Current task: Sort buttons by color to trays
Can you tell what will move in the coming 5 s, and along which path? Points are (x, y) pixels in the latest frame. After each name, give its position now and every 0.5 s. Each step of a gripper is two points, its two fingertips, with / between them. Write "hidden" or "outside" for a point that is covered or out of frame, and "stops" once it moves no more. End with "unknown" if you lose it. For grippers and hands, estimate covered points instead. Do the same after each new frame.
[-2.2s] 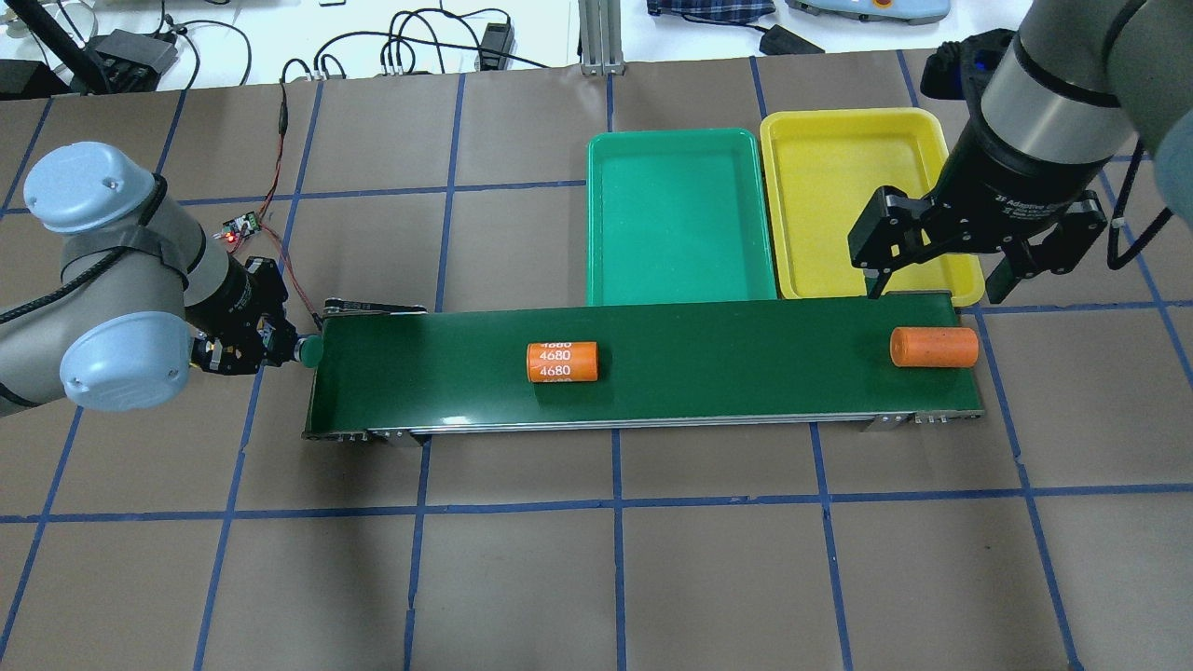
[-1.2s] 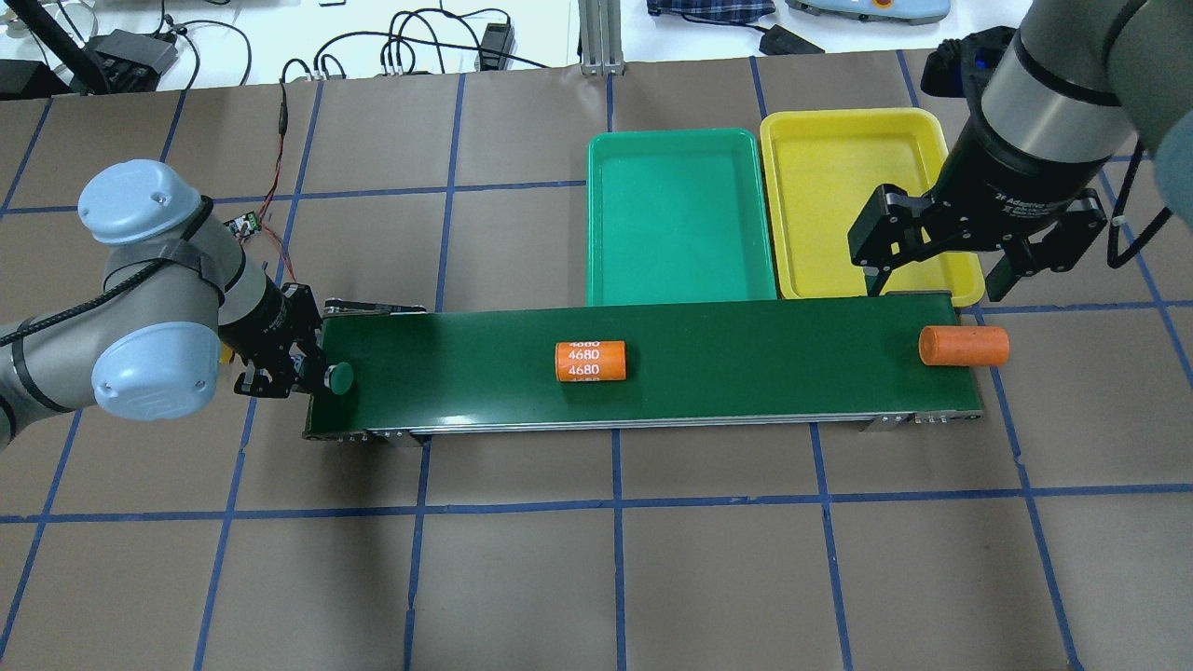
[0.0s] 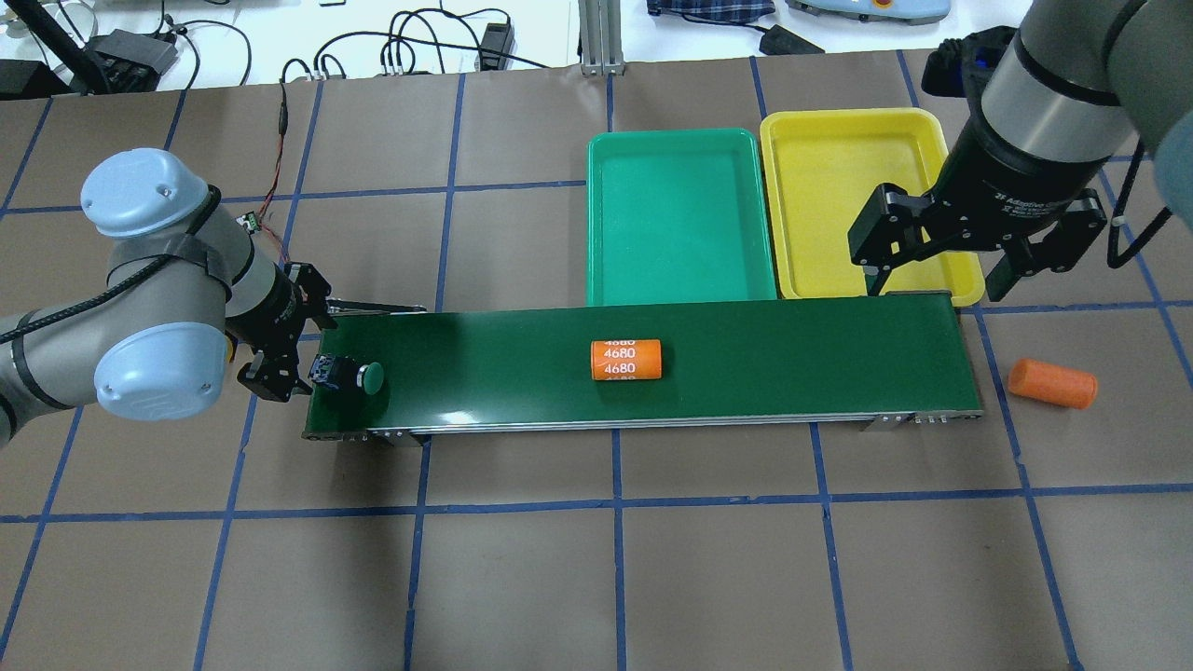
green push button: (347, 375) (361, 373) (376, 373) (391, 373) (405, 373) (420, 373) (435, 373) (449, 372) (464, 371) (480, 370) (495, 369)
orange cylinder marked 4680: (626, 360) (640, 359) (656, 358) (671, 358) (686, 358) (701, 357) (717, 356) (732, 356) (746, 356) (762, 355) (778, 354)
robot's left gripper: (308, 387)/(329, 332) (267, 362)/(289, 306) (217, 361)/(240, 317) (182, 364)/(204, 324) (138, 345)/(162, 306) (92, 331)/(124, 298) (81, 328)/(119, 302) (99, 346)/(137, 323) (93, 361)/(134, 340) (102, 365)/(142, 345) (112, 357)/(141, 343)
robot's right gripper: (874, 286)/(986, 291) (874, 286)/(986, 291) (873, 284)/(985, 290) (875, 257)/(984, 285) (877, 228)/(965, 290) (882, 229)/(950, 305) (876, 252)/(927, 333) (837, 253)/(883, 333) (825, 257)/(870, 336) (813, 272)/(854, 352) (792, 278)/(829, 356)

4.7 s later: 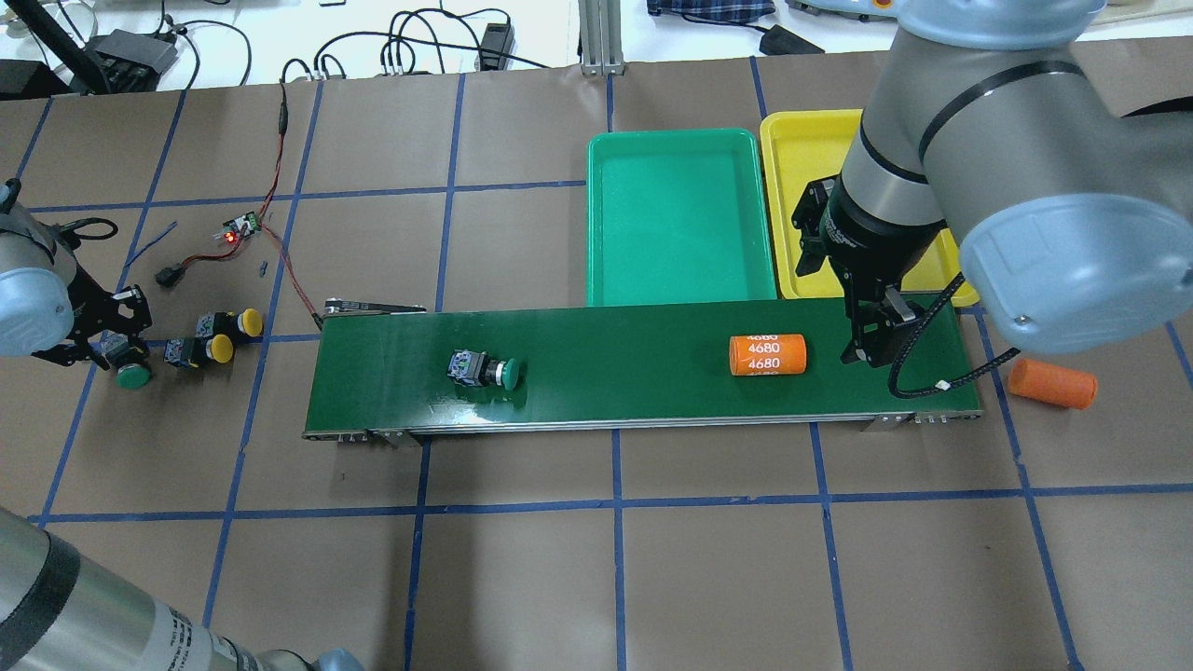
green push button: (485, 369) (500, 369) (515, 369) (531, 369) (545, 367) (560, 367) (574, 367) (589, 366) (604, 365) (619, 365) (634, 364)
green push button: (121, 360) (126, 342) (132, 323) (140, 302) (166, 289) (199, 281) (244, 278) (287, 282) (312, 306) (320, 343) (329, 364)
orange cylinder marked 4680: (768, 354) (783, 354) (798, 354) (814, 352) (831, 352) (844, 352) (859, 350) hidden (900, 350) (913, 349) hidden
robot's left gripper: (106, 365)/(144, 346) (111, 353)/(139, 339) (113, 333)/(141, 317) (128, 310)/(154, 293) (152, 297)/(177, 277) (185, 290)/(208, 269) (232, 289)/(253, 266) (274, 293)/(295, 270) (298, 319)/(315, 295) (304, 358)/(318, 331) (311, 381)/(323, 354)
robot's right gripper: (810, 274)/(850, 354) (784, 278)/(818, 356) (778, 281)/(810, 358) (771, 299)/(797, 375) (754, 313)/(776, 388) (736, 313)/(756, 386) (736, 295)/(755, 368) (733, 296)/(749, 368) (731, 298)/(745, 368) (725, 308)/(734, 379) (691, 317)/(695, 387)

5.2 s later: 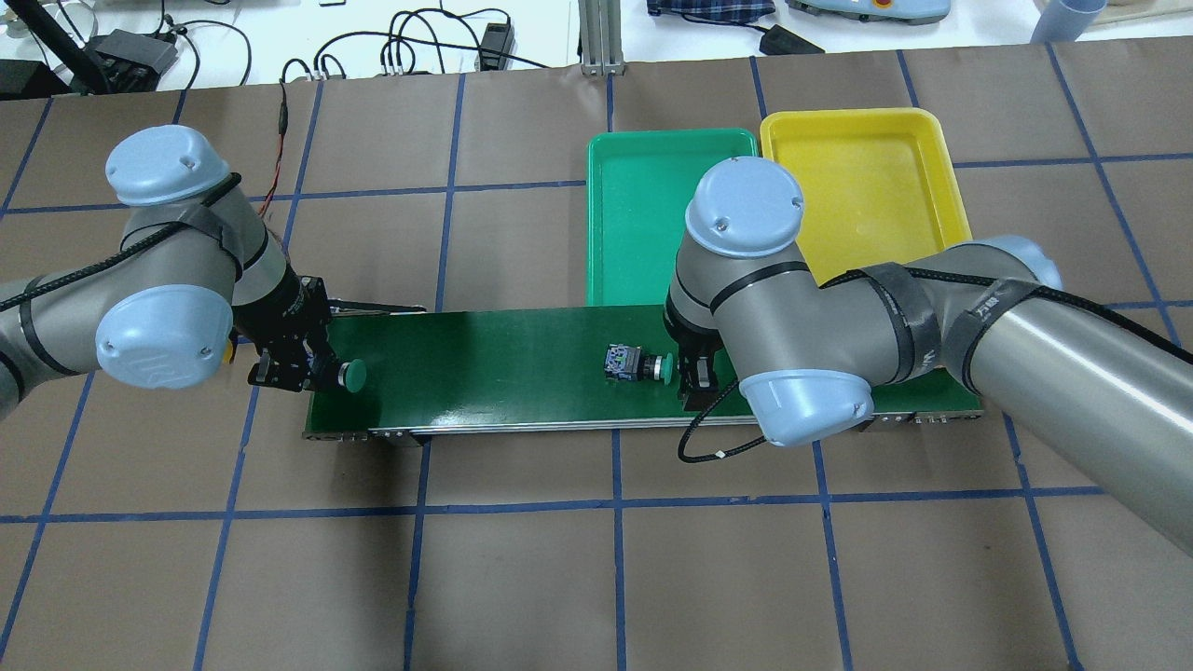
green push button: (639, 363) (655, 363) (667, 359) (682, 324) (698, 289) (705, 253) (696, 214) (686, 229) stops
green push button: (334, 371) (343, 374) (341, 369) (345, 370) (348, 370) (355, 371) (369, 371) (382, 369) (397, 369) (411, 369) (427, 368)
robot's left gripper: (317, 387)/(328, 360) (327, 389)/(337, 362) (326, 385)/(335, 358) (326, 383)/(335, 357) (323, 388)/(335, 348) (317, 381)/(331, 332) (291, 352)/(309, 301) (229, 335)/(257, 286) (181, 319)/(211, 273) (153, 332)/(180, 288) (160, 341)/(183, 294)
robot's right gripper: (685, 321)/(689, 391) (674, 337)/(679, 405) (673, 339)/(679, 406) (675, 349)/(680, 396) (685, 310)/(691, 339) (706, 219)/(713, 247) (690, 193)/(697, 218) (687, 184)/(701, 233) (700, 173)/(717, 234) (730, 204)/(749, 271) (753, 248)/(774, 320)

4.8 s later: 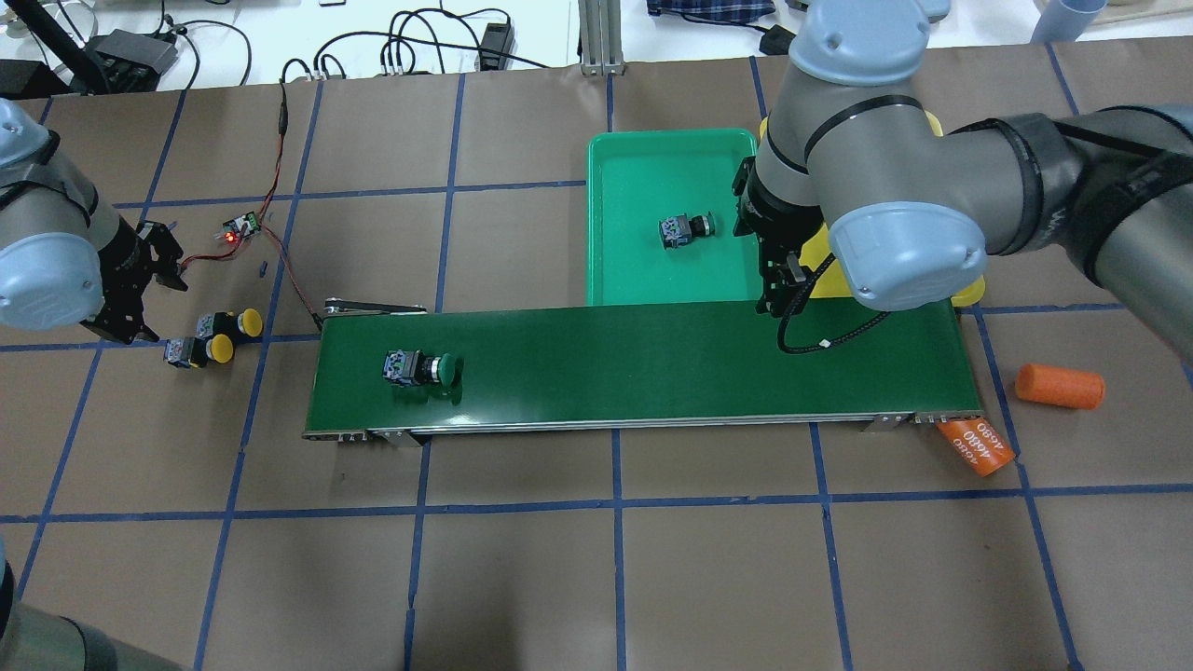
green push button: (421, 369) (435, 367) (448, 367) (463, 367) (477, 366) (493, 365) (508, 365) (522, 365) (536, 365) (551, 364) (565, 363)
robot's left gripper: (154, 337)/(179, 292) (168, 349)/(188, 302) (159, 364)/(176, 315) (164, 380)/(179, 332) (175, 385)/(188, 342) (179, 375)/(189, 342) (172, 354)/(179, 324) (177, 350)/(183, 324) (164, 360)/(178, 306) (177, 378)/(193, 322) (184, 384)/(200, 338)
robot's right gripper: (746, 233)/(766, 304) (754, 261)/(775, 332) (756, 265)/(777, 336) (754, 268)/(775, 338) (753, 280)/(774, 350) (752, 293)/(772, 362) (749, 285)/(760, 354) stops

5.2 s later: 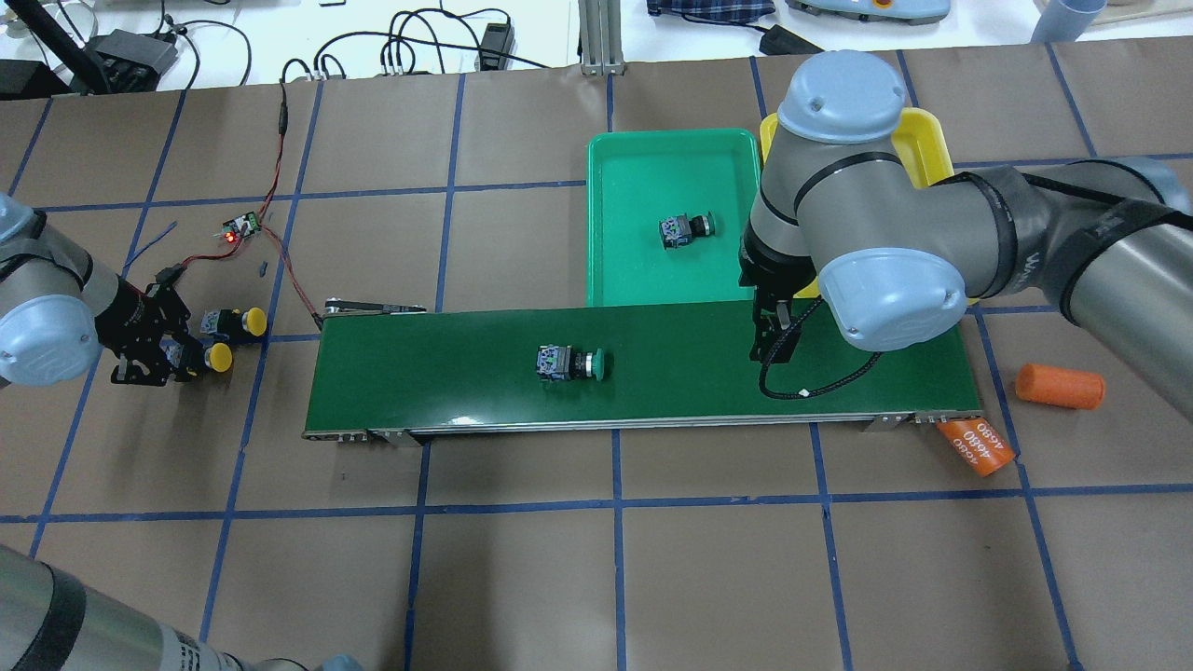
green push button: (570, 363) (586, 362) (601, 362) (615, 362) (631, 361) (646, 360) (659, 360) (672, 360) (684, 359) (694, 346) (703, 334)
yellow push button: (196, 354) (187, 341) (195, 317) (262, 289) (334, 293) (357, 342) (351, 350) (344, 358) (338, 365) (352, 365) (365, 365)
robot's left gripper: (185, 379)/(196, 347) (172, 362)/(181, 337) (182, 336)/(190, 309) (249, 307)/(258, 280) (325, 308)/(336, 281) (344, 357)/(356, 330) (338, 368)/(350, 340) (330, 377)/(340, 349) (315, 384)/(327, 348) (290, 374)/(310, 308) (250, 346)/(273, 281)
robot's right gripper: (751, 284)/(761, 353) (751, 284)/(762, 353) (747, 295)/(756, 363) (741, 301)/(748, 369) (723, 291)/(730, 359) (710, 301)/(717, 369) (704, 309)/(710, 375) (697, 317)/(704, 382) (691, 326)/(698, 390) (690, 330)/(698, 391) (697, 335)/(701, 363)

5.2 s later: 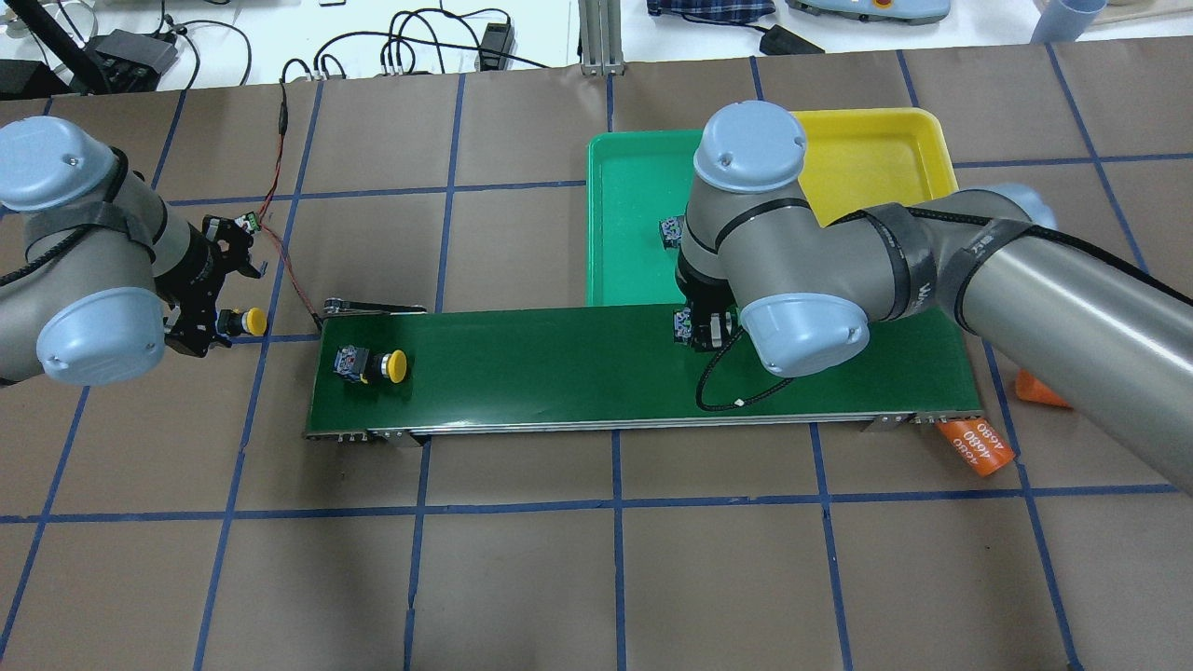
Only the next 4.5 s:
green push button: (706, 328) (708, 280) (710, 233) (718, 257) stops
yellow push button: (371, 365) (384, 365) (398, 365) (412, 365) (425, 364) (439, 363) (452, 363) (466, 363) (480, 362) (495, 362)
robot's left gripper: (226, 342)/(253, 278) (181, 335)/(212, 281) (178, 335)/(210, 286) (197, 330)/(220, 285) (207, 332)/(224, 287) (213, 340)/(229, 294) (216, 351)/(234, 301) stops
robot's right gripper: (697, 310)/(701, 339) (696, 225)/(701, 254) (697, 206)/(703, 233) (714, 185)/(729, 238) (731, 186)/(752, 250) (744, 228)/(767, 295) (746, 254)/(771, 319) stops

